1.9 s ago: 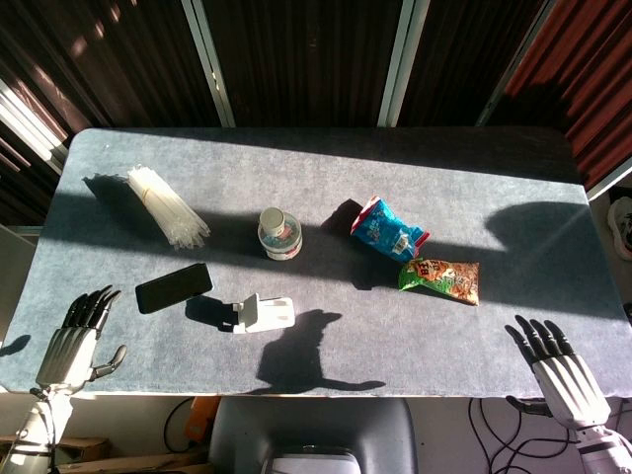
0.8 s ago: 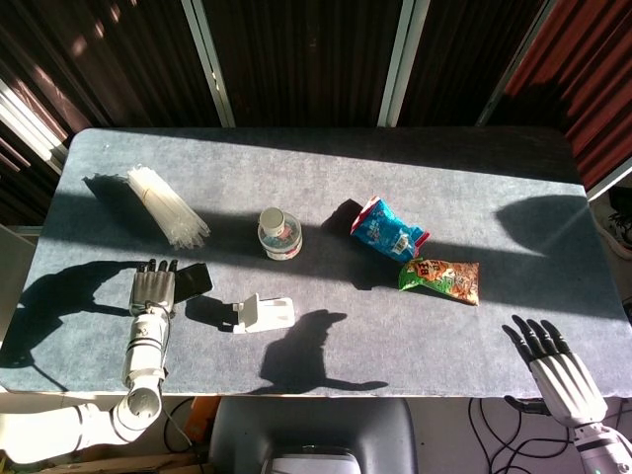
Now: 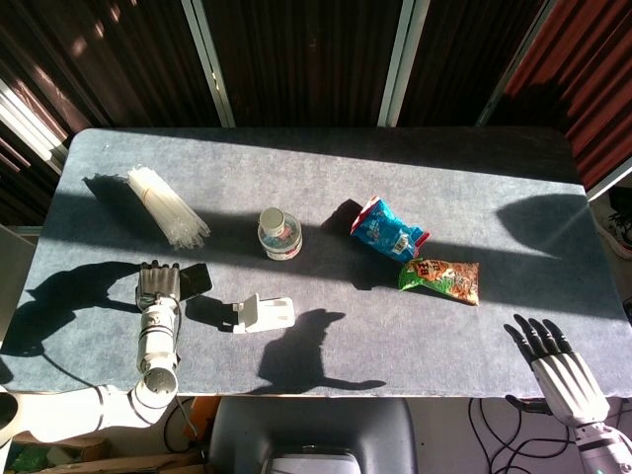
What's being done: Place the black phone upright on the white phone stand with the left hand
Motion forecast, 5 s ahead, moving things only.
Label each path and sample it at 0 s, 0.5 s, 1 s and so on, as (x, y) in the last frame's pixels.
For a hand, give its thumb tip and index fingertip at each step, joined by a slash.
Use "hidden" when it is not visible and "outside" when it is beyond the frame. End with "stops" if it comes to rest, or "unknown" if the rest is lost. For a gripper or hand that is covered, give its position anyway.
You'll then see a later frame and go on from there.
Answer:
black phone: (175, 288) (177, 286) (178, 281) (182, 280) (190, 283) (186, 283) (174, 274) (156, 272) (213, 319) (235, 306) (246, 301)
left robot hand: (175, 304)/(177, 264) (178, 302)/(178, 266) (181, 299)/(178, 262) (186, 297)/(181, 261) (192, 301)/(188, 265) (185, 301)/(184, 265) (172, 293)/(167, 260) (156, 301)/(156, 262) (210, 348)/(210, 307) (231, 332)/(233, 294) (242, 323)/(249, 287)

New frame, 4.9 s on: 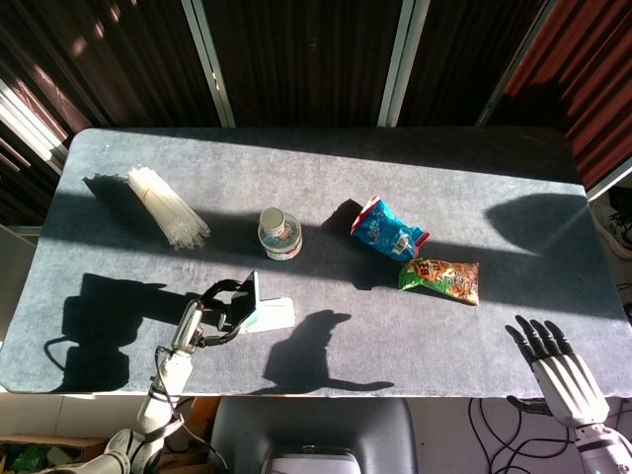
black phone: (245, 301) (251, 298) (255, 300) (259, 302) (258, 297) stops
left robot hand: (241, 324)/(248, 287) (248, 321)/(254, 284) (250, 324)/(258, 288) (253, 326)/(261, 291) (244, 322)/(244, 298) (244, 318)/(240, 304) (239, 315)/(239, 303) (237, 309)/(244, 293) (257, 301)/(267, 272) (270, 305)/(272, 251) (275, 308)/(281, 264)

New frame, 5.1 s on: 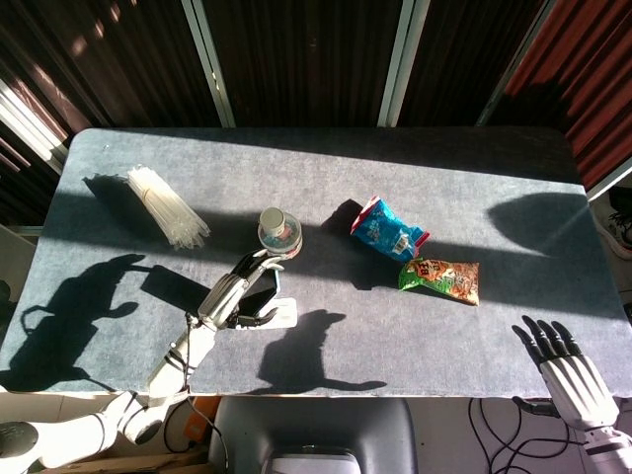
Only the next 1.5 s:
left robot hand: (276, 309)/(283, 269) (273, 312)/(279, 276) (250, 313)/(256, 266) (177, 323)/(181, 269)

